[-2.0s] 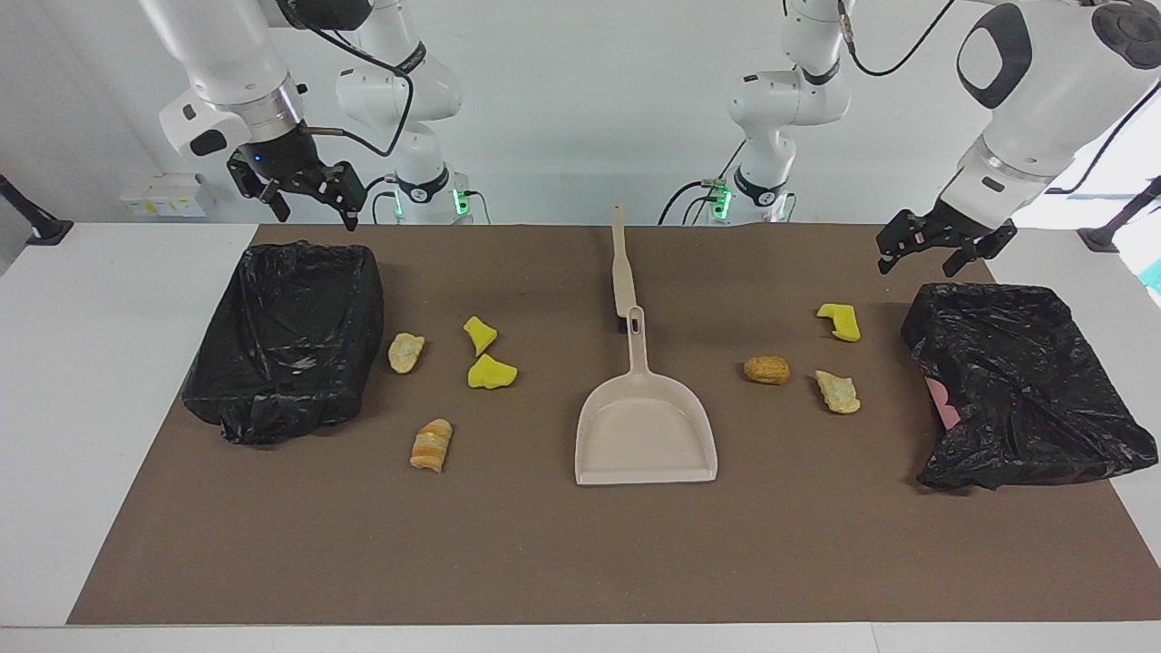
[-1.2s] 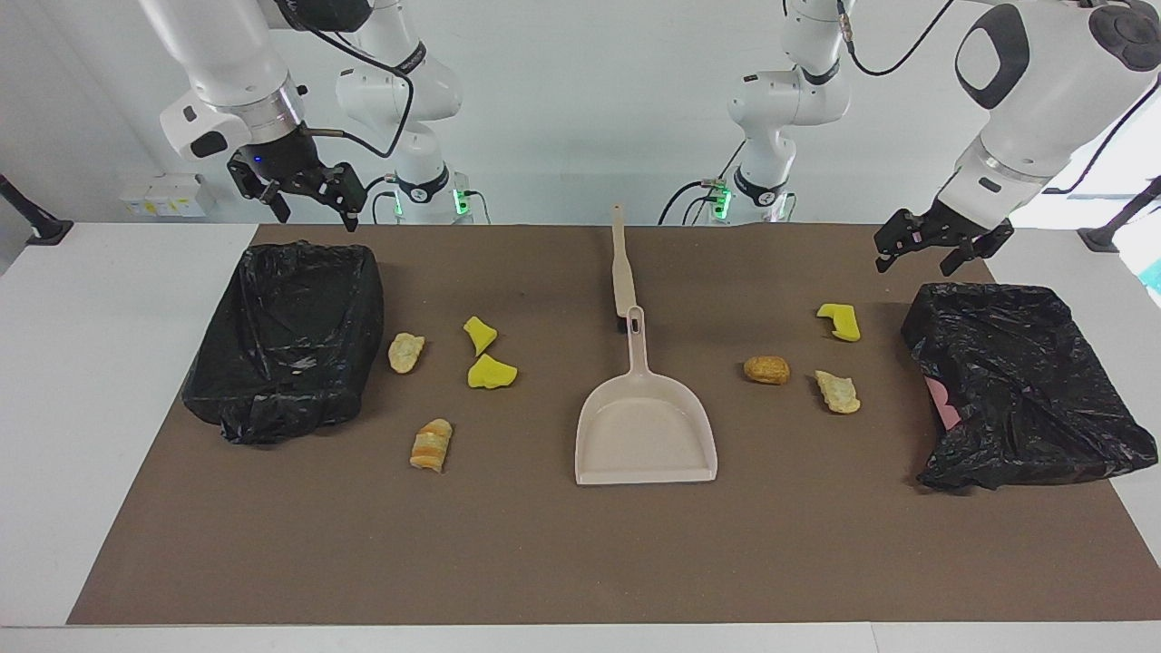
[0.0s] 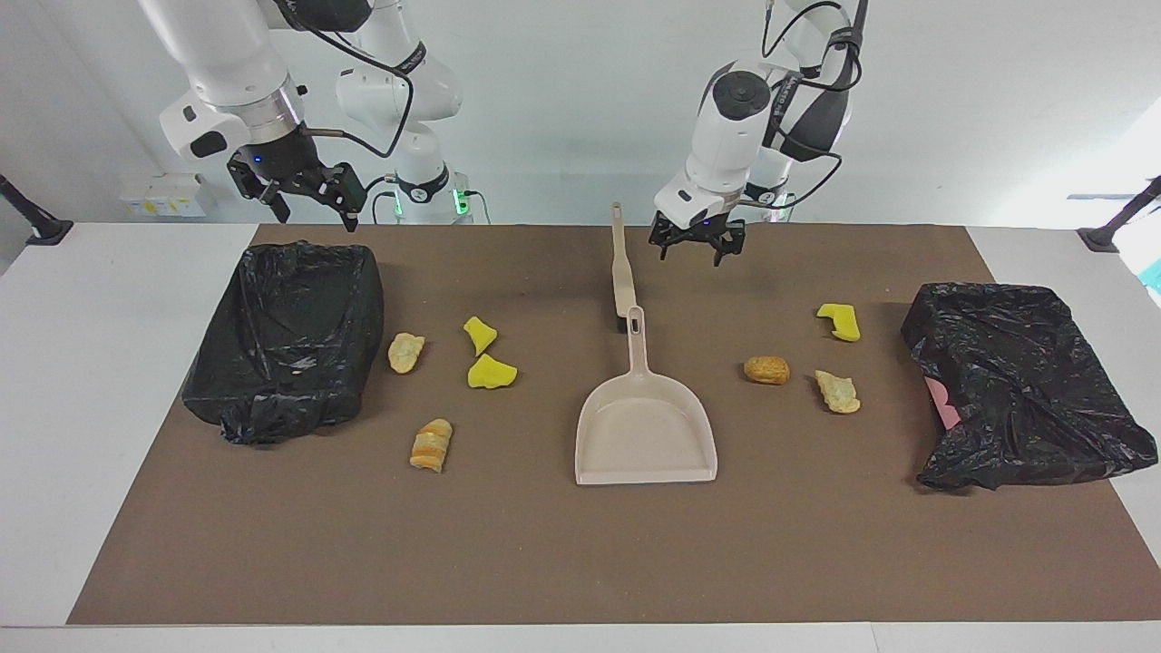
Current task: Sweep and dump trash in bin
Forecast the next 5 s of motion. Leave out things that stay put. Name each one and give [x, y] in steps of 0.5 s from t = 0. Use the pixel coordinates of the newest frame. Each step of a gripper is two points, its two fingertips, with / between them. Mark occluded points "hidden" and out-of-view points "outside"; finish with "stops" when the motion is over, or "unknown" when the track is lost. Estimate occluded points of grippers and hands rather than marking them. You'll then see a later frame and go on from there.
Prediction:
beige hand brush: [622, 278] [622, 278] [622, 278] [622, 278] hidden [671, 303] [684, 310] [724, 310] [768, 305] [829, 303] [839, 290]
robot's left gripper: [667, 258]/[717, 264] [604, 244]/[648, 250] [590, 238]/[632, 243] [599, 242]/[624, 244] [638, 257]/[650, 258] [664, 267]/[676, 268] [698, 270]/[710, 270] [730, 256]/[743, 257] [755, 256]/[768, 258] [805, 257]/[818, 256] [801, 240]/[812, 233]
robot's right gripper: [288, 219]/[351, 227] [311, 243]/[375, 249] [420, 285]/[482, 289] [540, 326]/[595, 328] [608, 355]/[659, 356] [612, 345]/[652, 346] [618, 344]/[652, 344] [624, 357]/[645, 356] [621, 358]/[644, 356] [619, 362]/[635, 361] [607, 363]/[622, 358]

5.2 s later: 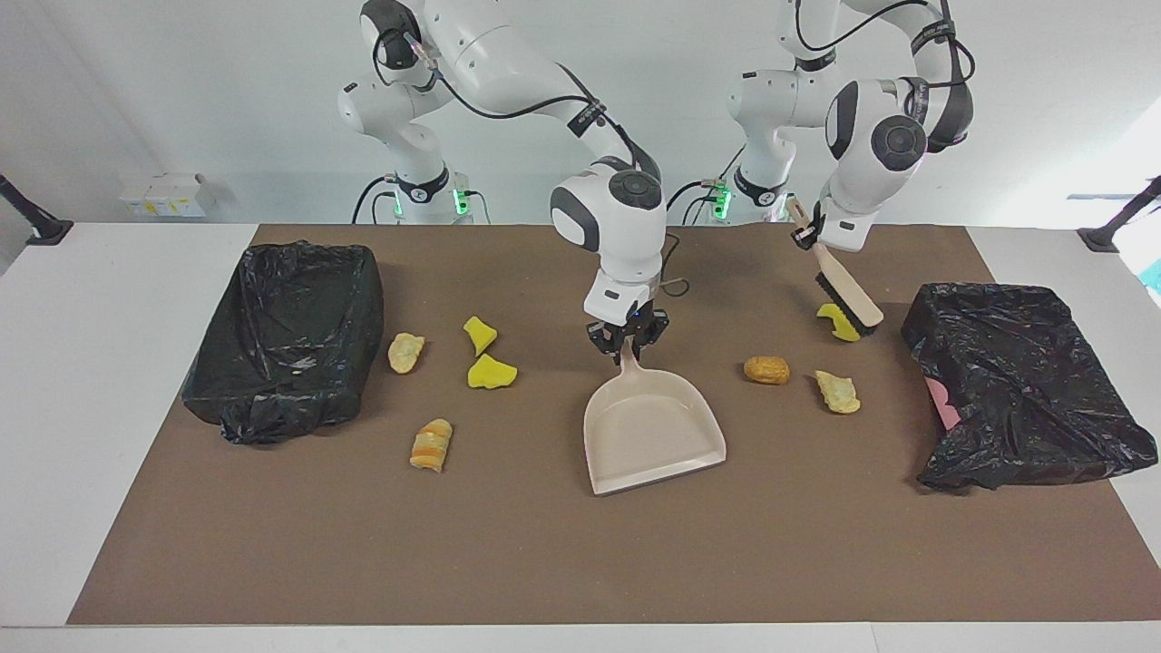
beige dustpan: [649, 419] [630, 415] [592, 399] [594, 389] [595, 383] [593, 382] [590, 379] [588, 376] stops
beige hand brush: [842, 283] [845, 270] [815, 330] [849, 339] [875, 346] [867, 359] [853, 363] [794, 349] [749, 339] [764, 339] [739, 340]
yellow sponge piece: [840, 321] [840, 321] [806, 368] [799, 380] [795, 386] [795, 386] [795, 386] [745, 374] [708, 365] [704, 365] [681, 369]
brown bread roll: [766, 370] [766, 370] [766, 370] [762, 370] [760, 370] [760, 370] [760, 370] [724, 353] [697, 339] [695, 339] [680, 343]
pale croissant piece: [836, 392] [836, 392] [831, 397] [838, 407] [841, 412] [839, 403] [836, 396] [781, 384] [738, 375] [738, 374] [719, 384]
robot's left gripper: [806, 232]/[815, 225] [789, 267]/[798, 261] [772, 302]/[783, 298] [800, 302]/[812, 300] [868, 302]/[880, 302] [851, 318]/[864, 318] [832, 321]/[845, 322] [768, 305]/[780, 303] [719, 299]/[730, 297] [740, 303]/[750, 299] [684, 298]/[694, 294]
robot's right gripper: [590, 365]/[603, 357] [542, 385]/[550, 372] [529, 392]/[529, 377] [534, 383]/[533, 368] [534, 383]/[533, 368] [534, 382]/[533, 368] [532, 380]/[531, 365] [528, 372]/[528, 357] stops

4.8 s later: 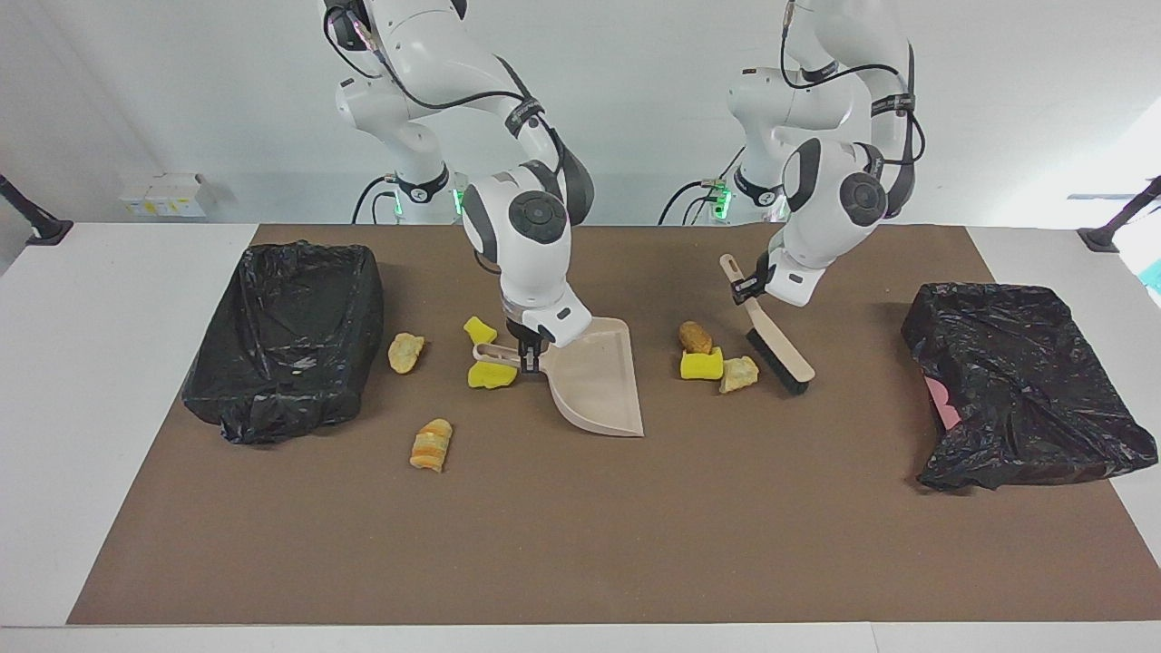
beige dustpan: [586, 374] [582, 366] [582, 366] [582, 366] [582, 366] [582, 366] [582, 366] [579, 366] [563, 368] [465, 343] [311, 308]
beige hand brush: [773, 339] [686, 341] [659, 339] [676, 348] [694, 364] [662, 355] [623, 352] [663, 348] [669, 331] [636, 285] [627, 290]
yellow sponge piece: [702, 365] [646, 375] [597, 399] [590, 401] [590, 401] [590, 401] [565, 383] [566, 384] [549, 386] [446, 365] [287, 328]
brown bread roll: [695, 339] [657, 348] [637, 357] [626, 357] [647, 356] [635, 354] [587, 354] [584, 355] [572, 357] [472, 332] [322, 294]
pale croissant piece: [738, 374] [688, 401] [670, 408] [659, 403] [659, 403] [635, 393] [600, 388] [606, 395] [590, 401] [489, 375] [327, 337]
robot's left gripper: [699, 299]/[710, 295] [651, 304]/[662, 301] [604, 294]/[615, 293] [653, 307]/[665, 306] [667, 325]/[680, 324] [629, 311]/[641, 312] [606, 307]/[619, 308] [639, 307]/[651, 307] [631, 276]/[643, 274] [609, 252]/[620, 250] [604, 266]/[636, 259]
robot's right gripper: [526, 370]/[526, 355] [523, 366]/[524, 351] [523, 366]/[523, 351] [523, 366]/[523, 351] [523, 366]/[523, 351] [522, 366]/[522, 351] [522, 365]/[522, 350] [519, 366]/[520, 351] [482, 359]/[484, 344] [361, 334]/[365, 318] [219, 292]/[227, 277]

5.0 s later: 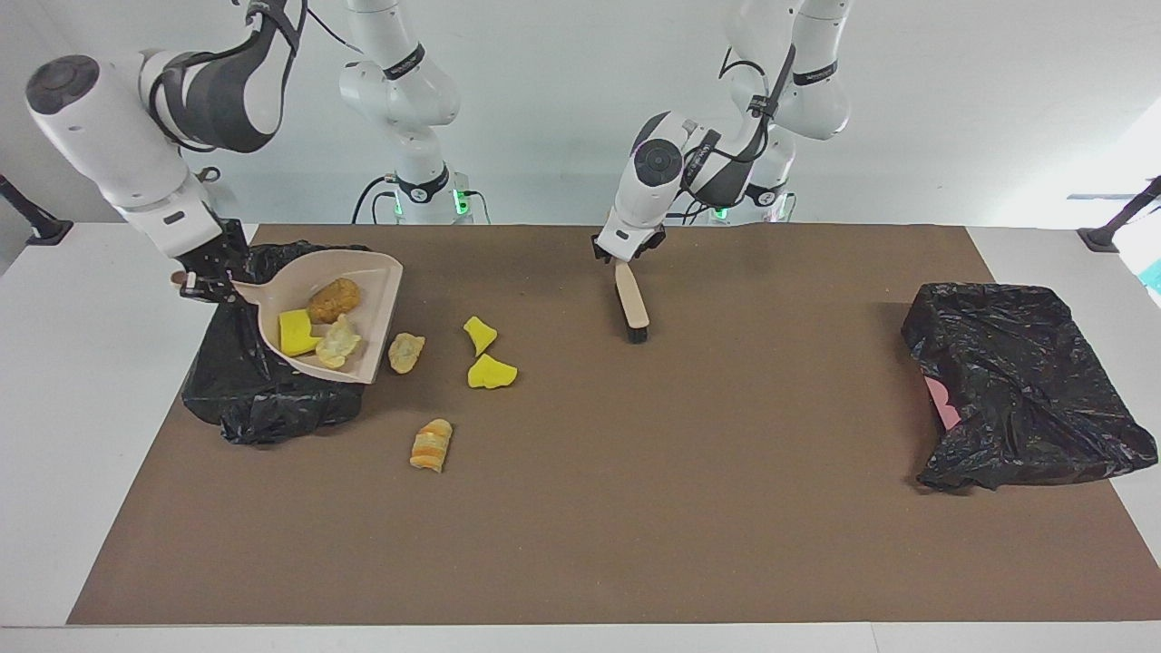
beige dustpan: [321, 312] [220, 274] [218, 281] [235, 284] [248, 278] [238, 269] [218, 249] [257, 272] [321, 312] [459, 388] [539, 415]
yellow sponge piece: [297, 332] [193, 290] [194, 297] [249, 311] [279, 314] [281, 311] [274, 320] stops
brown bread roll: [332, 298] [231, 261] [230, 270] [294, 298] [323, 315] [323, 317] [323, 317] hidden hidden [323, 317] [323, 317]
pale croissant piece: [337, 341] [234, 301] [239, 310] [300, 341] [326, 357] [326, 357] [326, 357] hidden hidden [326, 357] [326, 357]
robot's left gripper: [603, 263]/[632, 257] [638, 305]/[679, 293] [689, 351]/[735, 345] [766, 354]/[814, 347] [844, 329]/[897, 325] [861, 297]/[918, 295] [874, 270]/[933, 269] stops
robot's right gripper: [230, 298]/[237, 282] [134, 258]/[142, 243] [153, 273]/[158, 258] [173, 267]/[176, 251] [187, 249]/[189, 232] [165, 226]/[168, 209] [152, 207]/[155, 189] [174, 236]/[179, 219] [278, 281]/[290, 267] [420, 324]/[438, 316] [520, 349]/[539, 346]

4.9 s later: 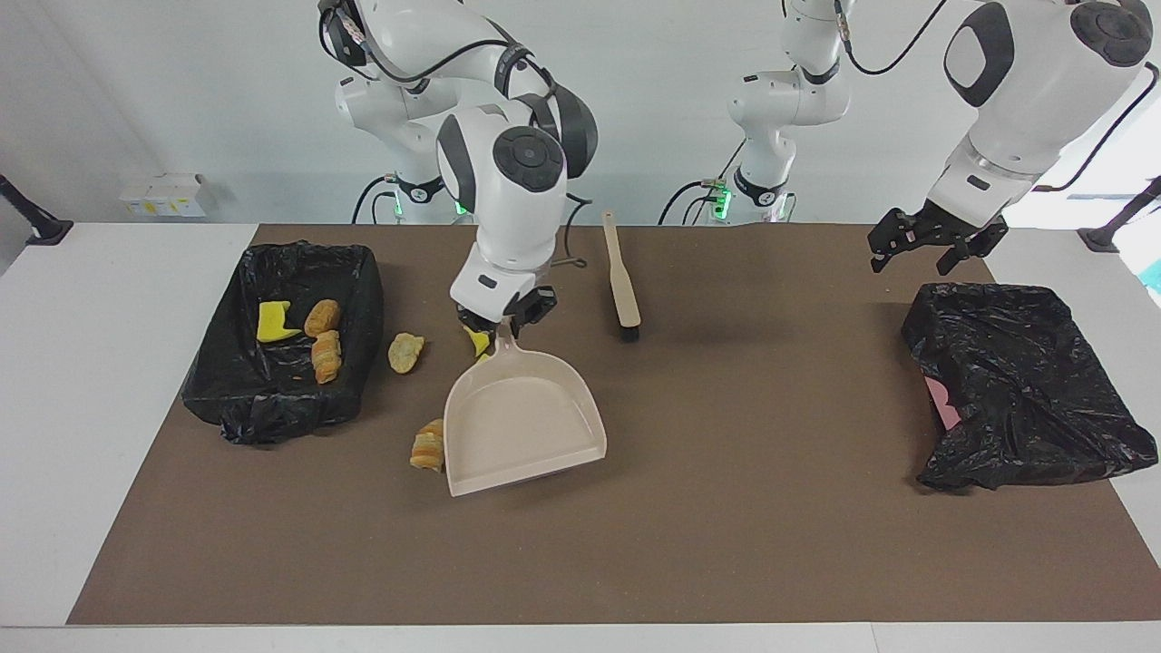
beige dustpan: [521, 410] [596, 429] [641, 434] stops
beige hand brush: [620, 285] hidden hidden hidden [620, 285] [620, 285] [621, 285] [622, 285] [620, 284] [567, 266] [472, 273]
robot's left gripper: [879, 267]/[939, 269] [878, 264]/[938, 266] [878, 264]/[938, 266] [878, 264]/[938, 266] [877, 264]/[938, 266] [860, 281]/[921, 284] [796, 307]/[857, 317] [695, 333]/[751, 342] [637, 351]/[689, 357] [613, 359]/[661, 361] [628, 364]/[645, 365]
robot's right gripper: [489, 337]/[508, 334] [595, 370]/[612, 370] [632, 366]/[649, 365] [624, 374]/[649, 373] [623, 333]/[666, 330] [599, 261]/[641, 256] [596, 256]/[628, 251] [606, 251]/[627, 247] [605, 248]/[617, 246] [574, 221]/[586, 222] [481, 222]/[493, 227]

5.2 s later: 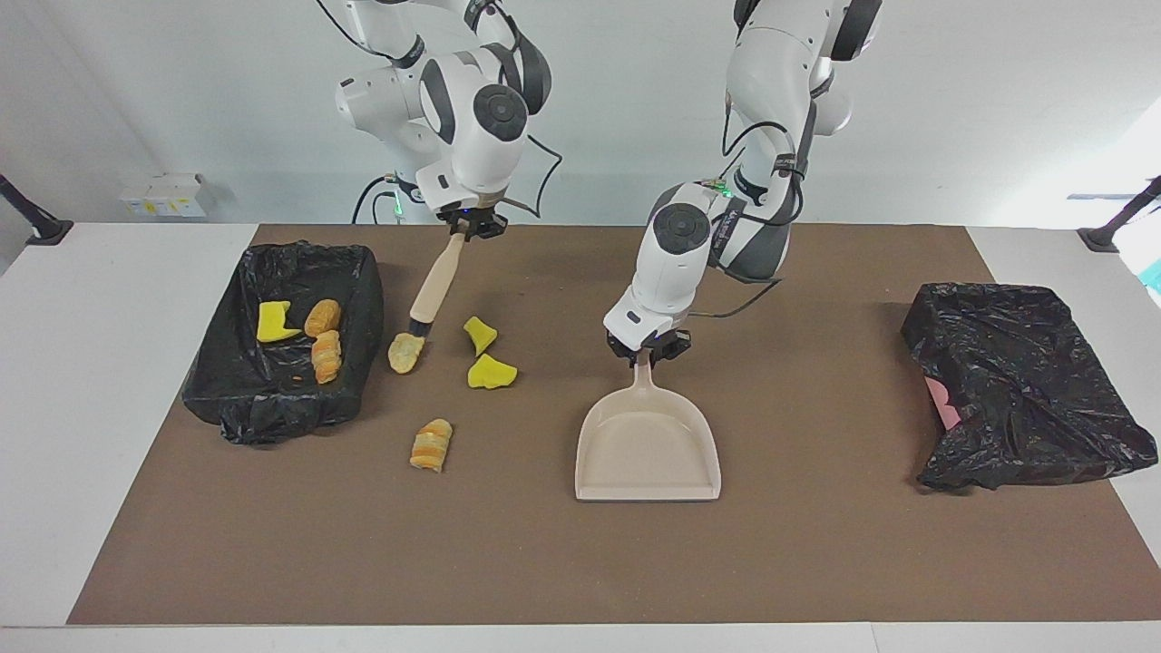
beige dustpan: [648, 435] [681, 432] [696, 424] [676, 398] [636, 360] [610, 350] [608, 350] [604, 350] [602, 354] [601, 359] [599, 364]
beige hand brush: [437, 281] [402, 299] [395, 312] [423, 318] [476, 321] [475, 325] [491, 330] [539, 318] [491, 343] [439, 369] [392, 424]
pale oval bread piece: [404, 352] [404, 352] [403, 352] [434, 351] [489, 350] [490, 352] [502, 355] [559, 348] [571, 356] [582, 364] [581, 370]
small yellow sponge piece: [479, 334] [479, 334] [479, 334] [488, 334] [504, 334] [506, 336] [520, 339] [586, 325] [589, 330] [590, 335] [586, 341]
yellow sponge wedge: [492, 374] [492, 374] [492, 374] [495, 375] [502, 377] [504, 377] [515, 381] [563, 390] [565, 396] [566, 402] [571, 411]
robot's left gripper: [631, 366]/[647, 366] [677, 353]/[694, 356] [731, 352]/[747, 362] [742, 351]/[753, 365] [706, 332]/[711, 346] [675, 318]/[681, 331] [670, 316]/[676, 329] [661, 318]/[666, 330] stops
robot's right gripper: [454, 232]/[466, 238] [411, 252]/[424, 256] [406, 266]/[419, 270] [435, 271]/[448, 274] [479, 274]/[492, 276] [483, 274]/[495, 276] [496, 286]/[509, 288] [546, 270]/[559, 270] [520, 282]/[533, 283] [415, 330]/[429, 331] [384, 364]/[399, 365]

